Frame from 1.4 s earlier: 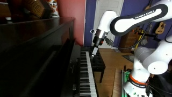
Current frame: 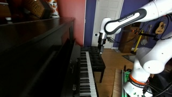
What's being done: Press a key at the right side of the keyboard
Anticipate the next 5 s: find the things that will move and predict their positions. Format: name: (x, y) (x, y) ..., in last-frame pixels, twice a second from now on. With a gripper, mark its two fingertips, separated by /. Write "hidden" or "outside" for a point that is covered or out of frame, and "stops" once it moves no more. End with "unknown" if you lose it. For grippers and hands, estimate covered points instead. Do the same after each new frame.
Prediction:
gripper: (98, 52)/(100, 56) (99, 52)/(100, 55) (99, 52)/(100, 55) (99, 50)/(100, 53) (95, 50)/(96, 53) (93, 52)/(94, 55) (93, 51)/(93, 54) (92, 52)/(92, 54) (90, 54)/(90, 55) (88, 56)/(88, 56) (88, 57)/(88, 57)

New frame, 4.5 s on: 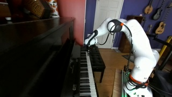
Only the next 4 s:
gripper: (88, 56)/(88, 56) (88, 57)/(88, 57) (88, 57)/(88, 57) (88, 57)/(88, 57) (88, 58)/(88, 58) (88, 58)/(88, 58) (88, 55)/(88, 56) (88, 53)/(88, 55) (88, 50)/(88, 53)

